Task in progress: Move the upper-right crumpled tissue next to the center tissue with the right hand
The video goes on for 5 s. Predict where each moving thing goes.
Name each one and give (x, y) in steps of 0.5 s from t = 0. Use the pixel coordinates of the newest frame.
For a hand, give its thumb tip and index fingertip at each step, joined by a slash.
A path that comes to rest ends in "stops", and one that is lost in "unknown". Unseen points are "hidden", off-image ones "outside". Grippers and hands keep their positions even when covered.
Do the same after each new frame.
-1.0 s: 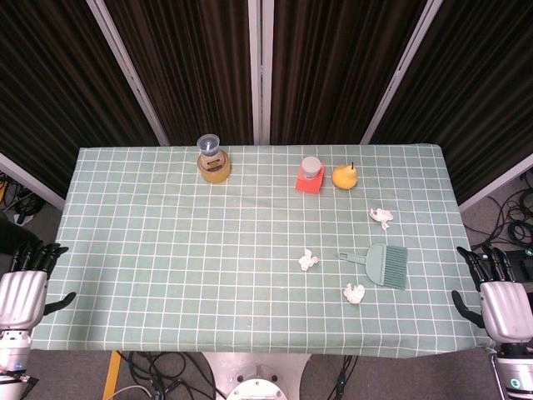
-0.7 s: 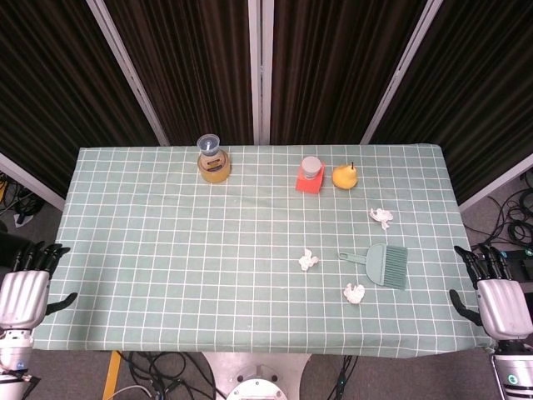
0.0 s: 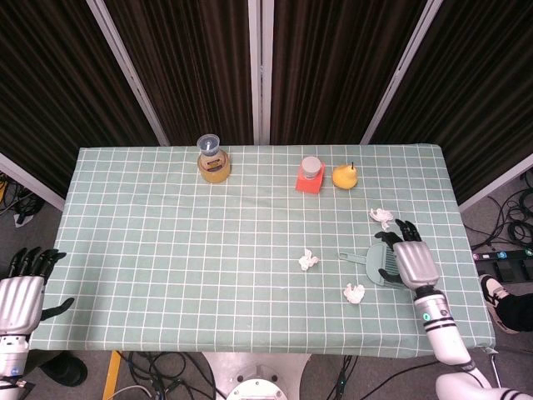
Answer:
green hand brush: (380, 265) (380, 265) (380, 265) (380, 265) (380, 265) (393, 252) (390, 233) (365, 225) (333, 237) (330, 261) (364, 279)
crumpled white tissue: (381, 217) (381, 217) (381, 217) (381, 217) (381, 217) (381, 217) (381, 217) hidden hidden (309, 258) (308, 261)
crumpled white tissue: (308, 260) (308, 260) (308, 260) (308, 260) (308, 260) (308, 260) (308, 260) (308, 260) (306, 263) (299, 268) (289, 270)
left robot hand: (73, 299)/(66, 254) (72, 301)/(64, 256) (72, 302)/(64, 258) (72, 302)/(63, 258) (72, 303)/(63, 259) (70, 303)/(62, 258) (68, 304)/(59, 259) (64, 303)/(53, 258) (64, 303)/(53, 257) (65, 304)/(55, 259) (68, 304)/(58, 259)
right robot hand: (380, 270)/(376, 236) (356, 267)/(352, 245) (355, 267)/(349, 248) (355, 267)/(348, 249) (354, 266)/(347, 252) (367, 256)/(363, 242) (368, 233)/(365, 219) (346, 221)/(342, 209) (318, 234)/(313, 221) (317, 256)/(312, 243) (350, 276)/(346, 262)

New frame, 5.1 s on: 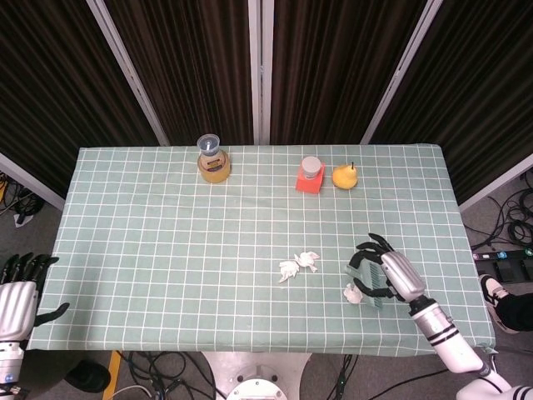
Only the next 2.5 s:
green hand brush: (368, 281) (353, 281) (315, 262) (313, 252) (366, 244) (376, 255)
crumpled white tissue: (307, 261) (306, 261) (296, 257) (283, 248) stops
crumpled white tissue: (288, 270) (288, 270) (285, 271) (277, 273) stops
crumpled white tissue: (354, 293) (353, 293) hidden hidden (294, 264) (294, 264)
right robot hand: (354, 279)/(351, 265) (338, 276)/(336, 262) (301, 257)/(300, 244) (298, 250)/(296, 236) (347, 243)/(343, 228) (362, 253)/(349, 225)

